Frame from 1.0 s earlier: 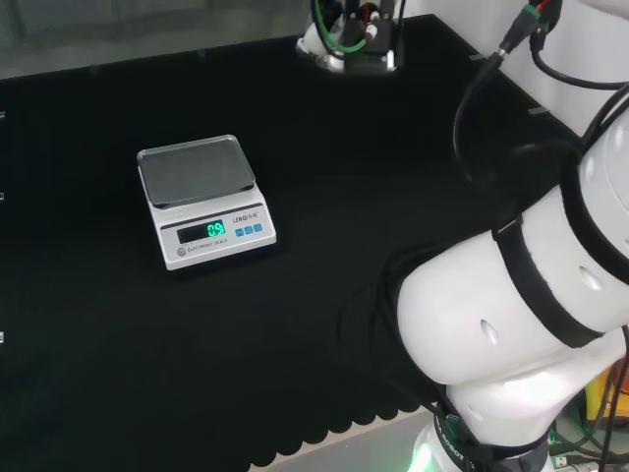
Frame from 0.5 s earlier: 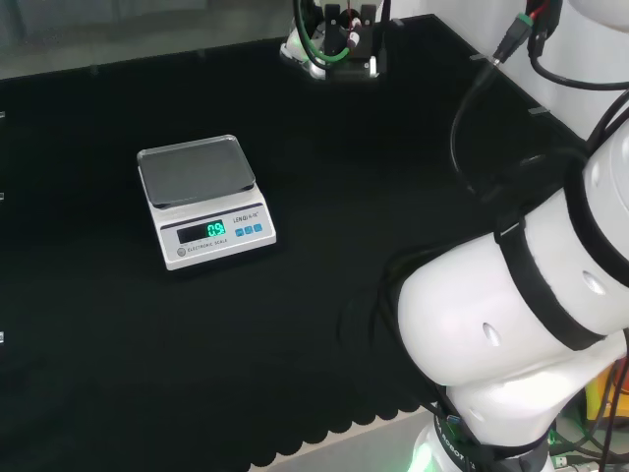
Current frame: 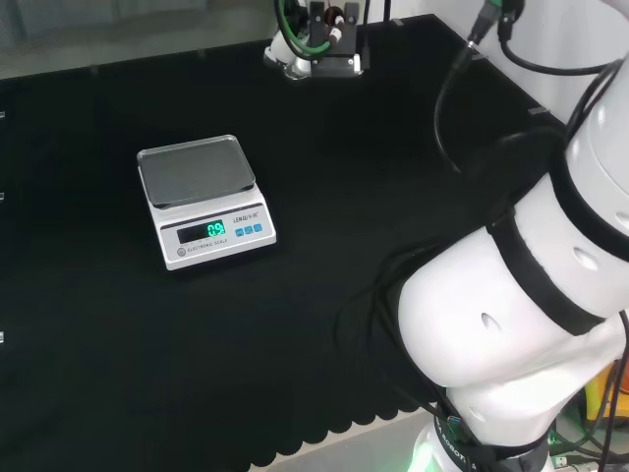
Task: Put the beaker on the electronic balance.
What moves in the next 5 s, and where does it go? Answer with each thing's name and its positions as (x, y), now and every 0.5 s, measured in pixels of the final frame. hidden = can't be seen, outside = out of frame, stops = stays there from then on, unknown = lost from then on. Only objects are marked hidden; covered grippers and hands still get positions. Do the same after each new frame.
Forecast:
small clear glass beaker: (298, 61) (263, 64) (230, 79) (211, 120) (202, 136) (199, 146) (199, 153) (197, 159) stops
robot's hand: (284, 44) (251, 45) (216, 60) (200, 113) (191, 126) (185, 137) (185, 146) (183, 151) stops

